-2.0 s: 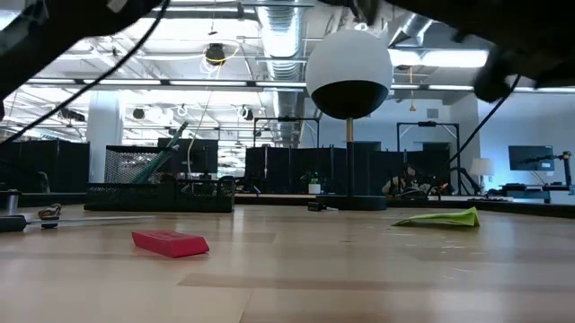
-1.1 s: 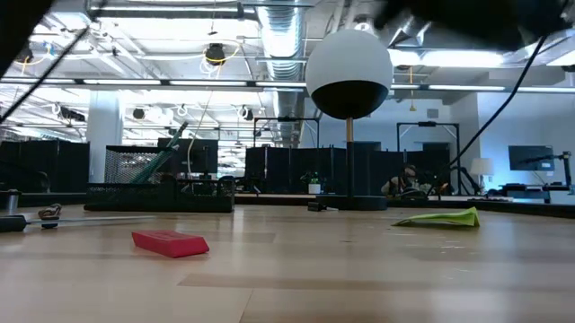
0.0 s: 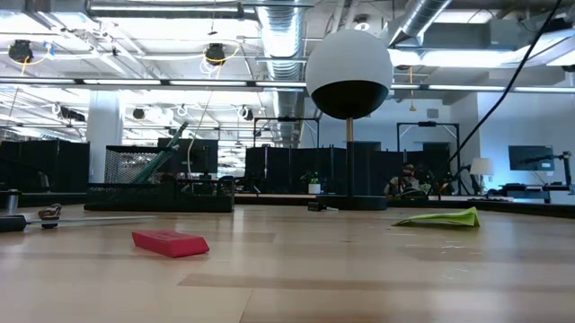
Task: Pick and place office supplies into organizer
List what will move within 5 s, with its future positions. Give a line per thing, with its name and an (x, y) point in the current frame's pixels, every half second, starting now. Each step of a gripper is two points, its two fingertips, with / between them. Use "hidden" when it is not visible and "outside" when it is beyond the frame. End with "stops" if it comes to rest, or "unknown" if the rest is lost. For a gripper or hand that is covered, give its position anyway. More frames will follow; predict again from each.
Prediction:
green pencil: hidden hidden hidden hidden hidden (490, 262) (472, 273) (467, 276) (458, 284) (448, 289) (458, 269)
robot's right gripper: outside outside outside outside (485, 156)/(485, 155) outside (416, 296)/(434, 279) (436, 317)/(454, 298) outside outside outside

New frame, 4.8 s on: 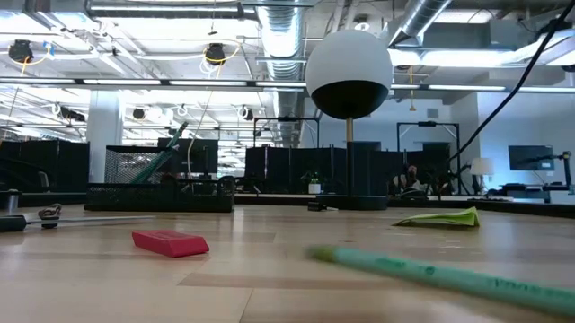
green pencil: (454, 279) (465, 254) (471, 249) (472, 249) (464, 249) (458, 229) (452, 204) (446, 178) (441, 163) (437, 151) (424, 152)
robot's left gripper: outside outside outside outside outside outside (358, 34)/(362, 31) (442, 65)/(447, 55) (447, 133)/(452, 136) (463, 170)/(474, 184) (480, 171)/(481, 172)
robot's right gripper: outside (513, 279)/(512, 257) outside outside outside outside outside outside outside outside outside/(573, 150)

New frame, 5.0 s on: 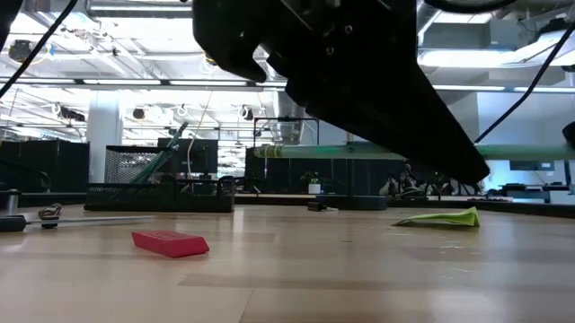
green pencil: (424, 152) (375, 167) (246, 57) hidden hidden (131, 85) (161, 78) (182, 102) (164, 126) (165, 130) (159, 142)
robot's left gripper: (480, 171)/(481, 172) (415, 195)/(416, 196) (265, 60)/(265, 60) (166, 62)/(166, 62) (172, 39)/(172, 39) (154, 69)/(155, 69) (178, 74)/(178, 73) (199, 96)/(200, 96) (178, 122)/(179, 122) (181, 117)/(182, 117) (179, 135)/(179, 135)
robot's right gripper: outside/(573, 150) outside outside outside outside outside outside outside outside outside outside

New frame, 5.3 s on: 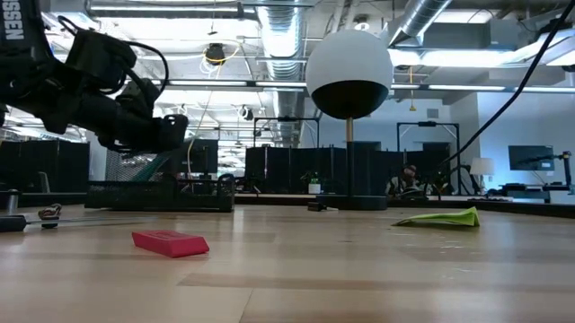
green pencil: (155, 144) (163, 125) (168, 114) (169, 108) (169, 107) (168, 101) (166, 94) (165, 87) (166, 82) (168, 79) (169, 76)
robot's left gripper: (176, 147)/(181, 148) (180, 139)/(181, 139) (186, 105)/(187, 105) (188, 102)/(189, 102) (186, 103)/(187, 103) (190, 102)/(191, 102) (187, 85)/(188, 85) (182, 83)/(182, 83) (186, 75)/(187, 75) (189, 71)/(190, 71) (192, 66)/(193, 66)
robot's right gripper: outside outside outside outside outside outside outside (204, 24)/(204, 24) (210, 41)/(211, 43) (210, 39)/(219, 53) (193, 53)/(202, 67)

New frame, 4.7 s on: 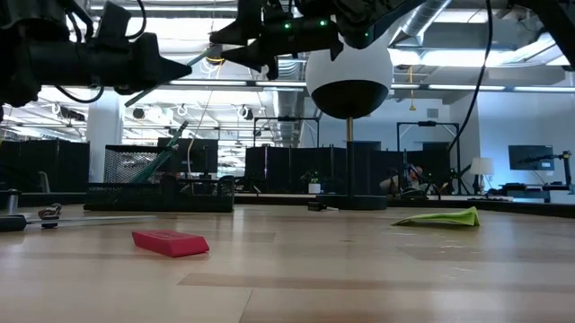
green pencil: (169, 77) (169, 76) (169, 77) (169, 83) (161, 95) (153, 107) (147, 114) (153, 107) (165, 113) (166, 114) (163, 125)
robot's left gripper: (190, 69)/(191, 69) (191, 67)/(192, 67) (190, 69)/(191, 69) (188, 71)/(191, 70) (186, 87)/(189, 87) (185, 97)/(189, 96) (173, 110)/(176, 110) (172, 102)/(176, 102) (168, 107)/(180, 106) (169, 98)/(183, 97) (154, 71)/(168, 68)
robot's right gripper: (209, 38)/(219, 53) (190, 49)/(198, 61) (191, 40)/(192, 41) (191, 36)/(191, 38) (183, 27)/(183, 27) (165, 51)/(166, 52) (170, 70)/(170, 71) (174, 62)/(174, 62) (183, 70)/(184, 70) (182, 72)/(182, 73) (176, 79)/(176, 80)

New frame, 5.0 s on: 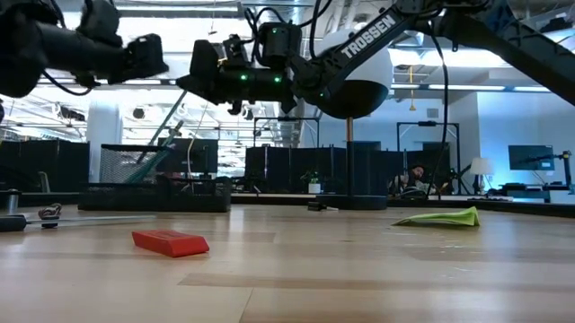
green pencil: (163, 125) (155, 111) (159, 133) (154, 151) stops
robot's left gripper: (154, 71)/(168, 68) (137, 57)/(152, 54) (137, 56)/(152, 53) (134, 61)/(149, 59) (146, 89)/(157, 83) (142, 94)/(149, 82) (142, 97)/(149, 85) (142, 93)/(150, 81) (144, 87)/(151, 75) (145, 86)/(151, 74) (132, 98)/(135, 83)
robot's right gripper: (176, 79)/(176, 80) (170, 67)/(170, 68) (166, 89)/(169, 92) (179, 33)/(182, 38) (191, 23)/(193, 30) (111, 90)/(116, 96) (60, 170)/(76, 170) (55, 155)/(86, 159) (28, 155)/(65, 158) (25, 173)/(62, 171) (145, 94)/(160, 96)

